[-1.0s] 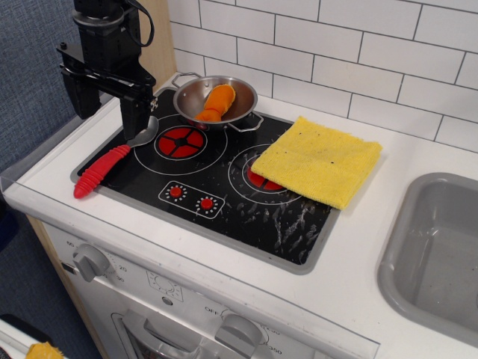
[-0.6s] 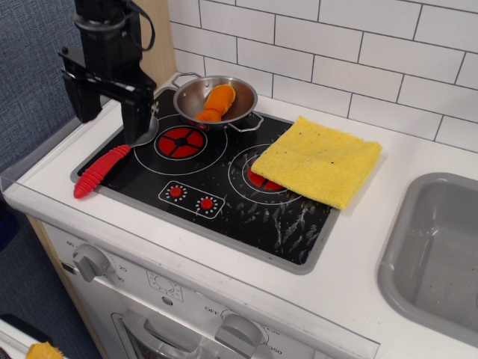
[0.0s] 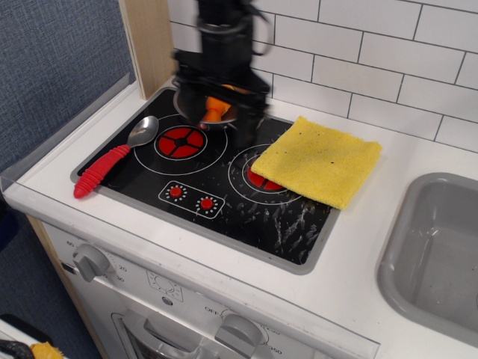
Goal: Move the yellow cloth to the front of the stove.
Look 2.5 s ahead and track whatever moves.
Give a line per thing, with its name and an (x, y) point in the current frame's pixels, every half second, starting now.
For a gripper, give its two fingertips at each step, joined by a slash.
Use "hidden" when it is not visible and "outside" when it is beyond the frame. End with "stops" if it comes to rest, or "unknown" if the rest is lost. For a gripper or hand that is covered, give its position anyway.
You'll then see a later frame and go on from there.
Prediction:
yellow cloth: (319, 162) (319, 162) (319, 162) (291, 189) (246, 235) (246, 231)
black robot gripper: (192, 123)/(242, 145) (271, 136)/(316, 159) (278, 148)/(319, 171) (248, 186)/(287, 214) (194, 242)/(234, 277) (194, 220)/(234, 255)

